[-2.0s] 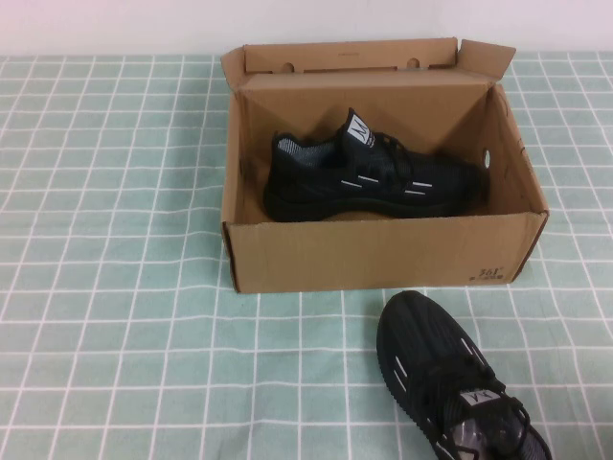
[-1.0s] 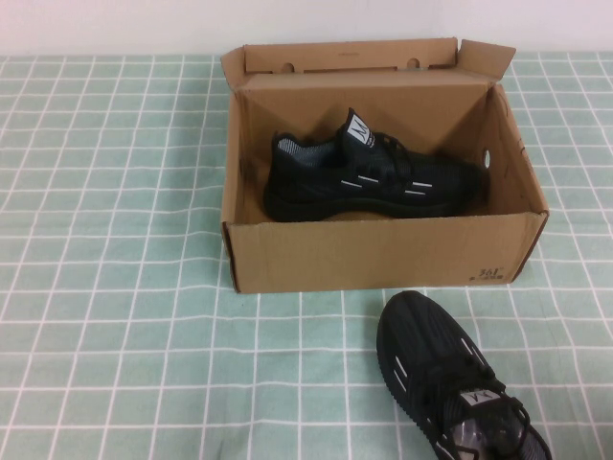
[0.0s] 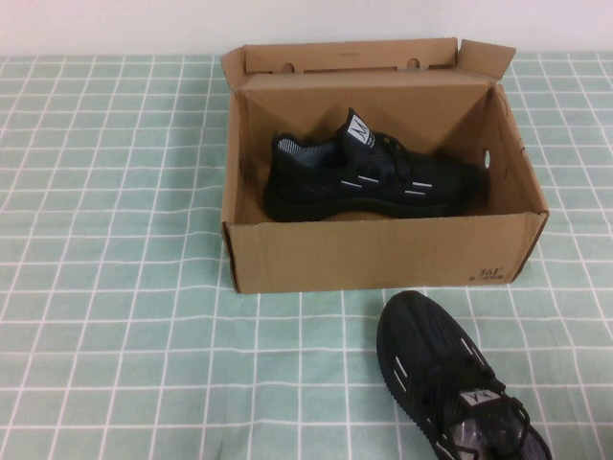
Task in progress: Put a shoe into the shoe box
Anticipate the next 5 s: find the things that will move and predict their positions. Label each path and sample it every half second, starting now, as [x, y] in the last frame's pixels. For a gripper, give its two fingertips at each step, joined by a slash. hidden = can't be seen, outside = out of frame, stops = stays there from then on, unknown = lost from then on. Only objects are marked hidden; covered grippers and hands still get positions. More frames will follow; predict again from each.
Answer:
robot's right gripper: outside outside outside outside outside outside [585, 402]/[585, 402] [599, 372]/[600, 370] [511, 389]/[513, 387] outside/[464, 444] outside

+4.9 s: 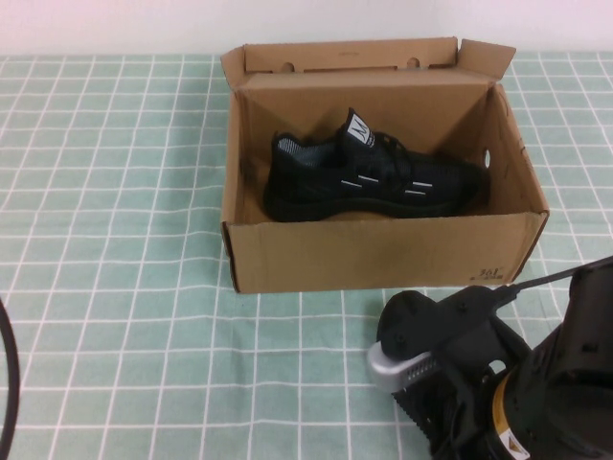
black sneaker: [460, 387] [460, 387] [460, 387] [460, 387] [460, 387] [460, 388] [446, 328] [424, 258] [420, 244] stops
robot's left gripper: outside outside outside outside outside outside outside [98, 322]/[99, 322] [201, 228]/[201, 228] [237, 210]/[264, 153] [277, 175]/[295, 112]
robot's right gripper: outside outside outside/[482, 452] outside outside outside [447, 399]/[448, 398] [469, 328]/[470, 326] stops

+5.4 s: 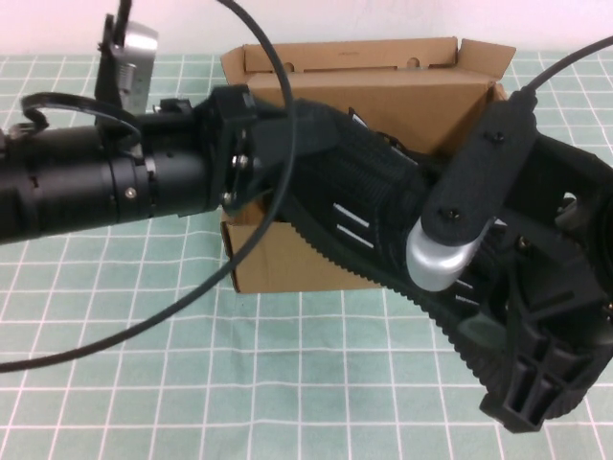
black sneaker: [421, 241] [415, 231] [409, 221] [408, 216] [411, 216] [418, 222] [415, 221] [412, 218] [415, 200] [470, 156] [520, 123]
robot's left gripper: [322, 154]/[338, 131] [320, 152]/[328, 142] [299, 138]/[308, 130] [293, 124]/[302, 115] [297, 124]/[305, 116] [309, 124]/[318, 115] [309, 123]/[317, 115] [308, 121]/[315, 113] [307, 146]/[338, 99] [326, 152]/[358, 113] [240, 162]/[259, 125]
robot's right gripper: [470, 331]/[471, 330] [468, 323]/[480, 305] [454, 328]/[525, 273] outside [490, 154]/[525, 213] [436, 151]/[481, 204] [385, 148]/[429, 200] [375, 174]/[378, 176] [355, 189]/[356, 189] [397, 154]/[398, 154] [509, 127]/[510, 126]

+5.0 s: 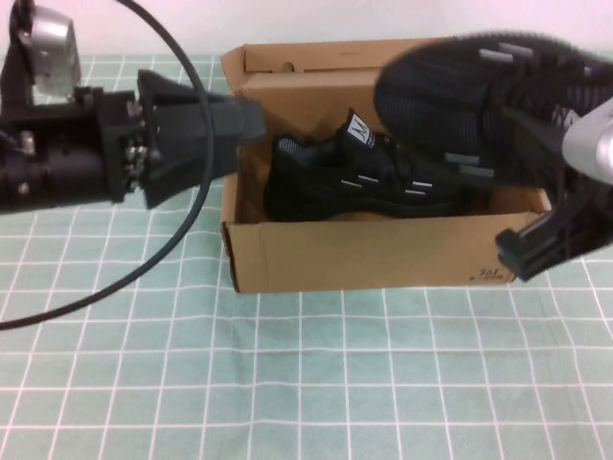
black sneaker: [522, 115] [470, 183] [433, 153] [396, 160] [369, 173] [367, 190] [369, 203] [372, 202] [369, 205] [362, 211] [362, 211]
robot's left gripper: [244, 156]/[261, 118] [223, 262]/[229, 260] [97, 369]/[97, 369] outside outside outside outside outside outside outside outside
robot's right gripper: [509, 119]/[510, 118] [435, 174]/[436, 174] [391, 121]/[391, 121] [348, 128]/[348, 128] [336, 154]/[336, 154] [336, 201]/[337, 201] [347, 236]/[348, 236] [349, 236]/[350, 236] [340, 214]/[359, 211] [341, 196]/[364, 196] [465, 74]/[484, 75]

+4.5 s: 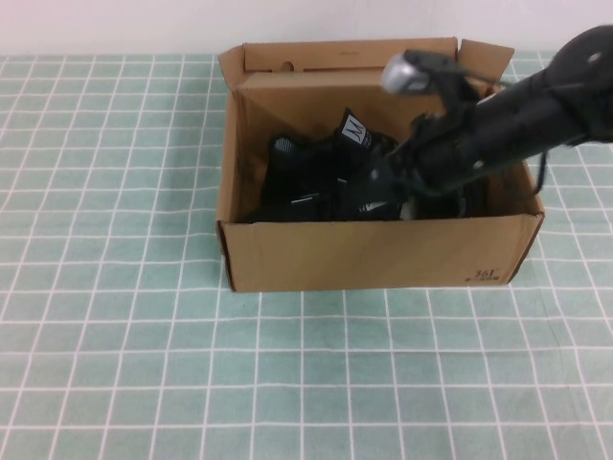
robot's left gripper: outside outside outside [12, 313]/[12, 313] [12, 314]/[12, 314] outside outside [15, 441]/[15, 441] stops
robot's right gripper: [344, 192]/[367, 192] [475, 64]/[491, 64] outside outside outside outside outside outside outside outside outside

